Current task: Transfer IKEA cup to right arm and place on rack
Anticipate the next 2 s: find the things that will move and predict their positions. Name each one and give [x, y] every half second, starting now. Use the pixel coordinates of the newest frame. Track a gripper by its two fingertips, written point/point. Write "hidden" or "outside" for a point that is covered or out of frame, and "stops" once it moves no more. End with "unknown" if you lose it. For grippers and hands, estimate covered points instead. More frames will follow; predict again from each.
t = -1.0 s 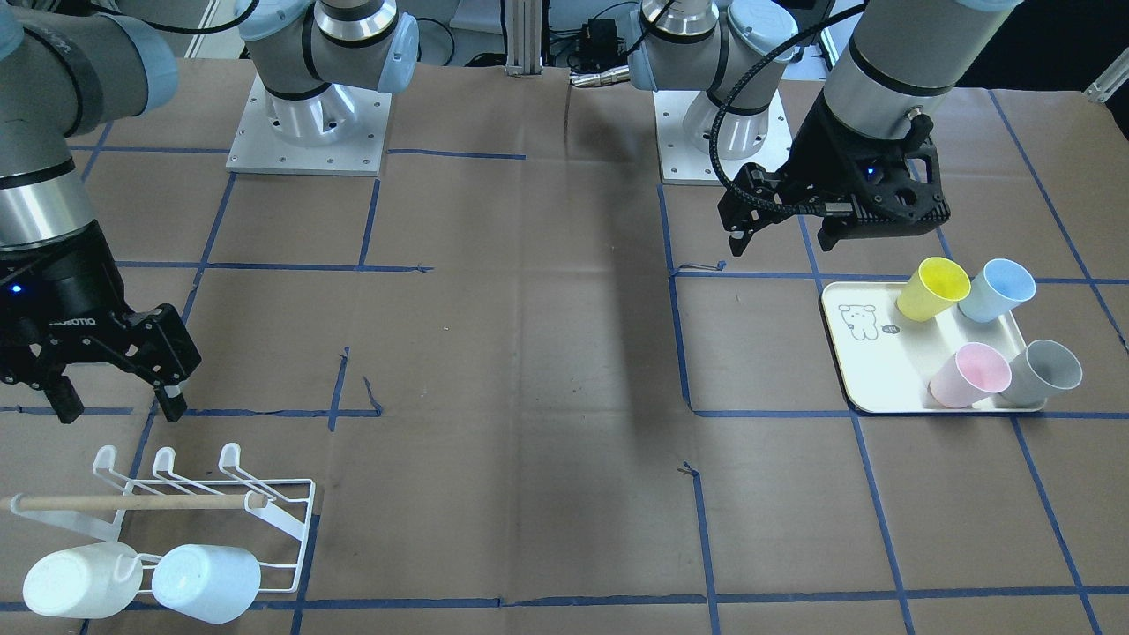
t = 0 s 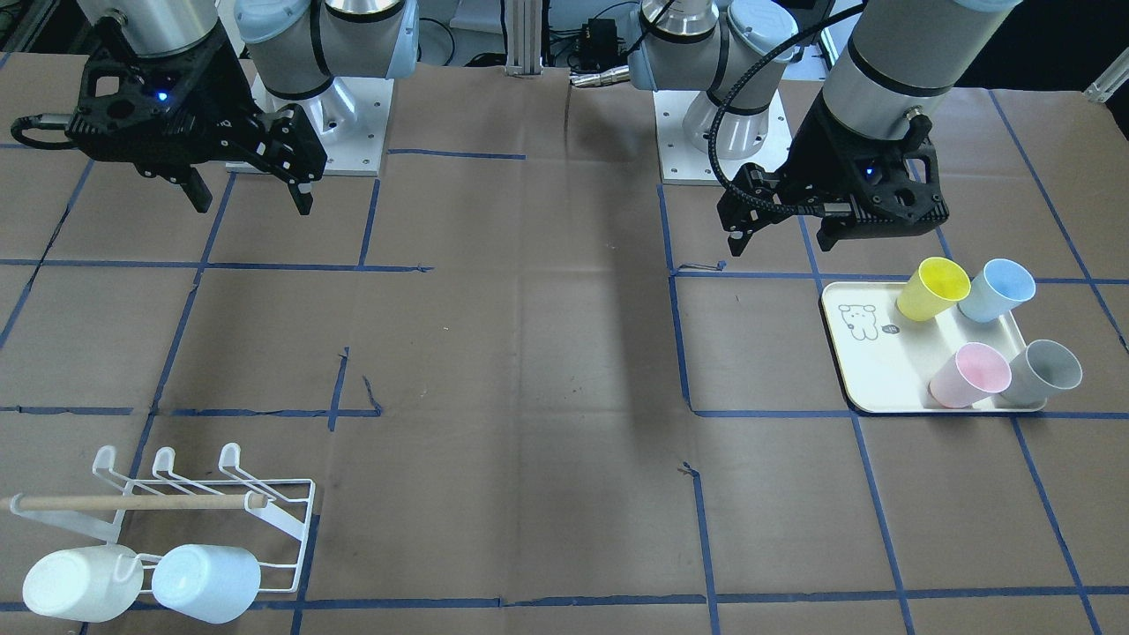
robot's right gripper: [304, 214]/[213, 212] [321, 198]/[232, 196] stops

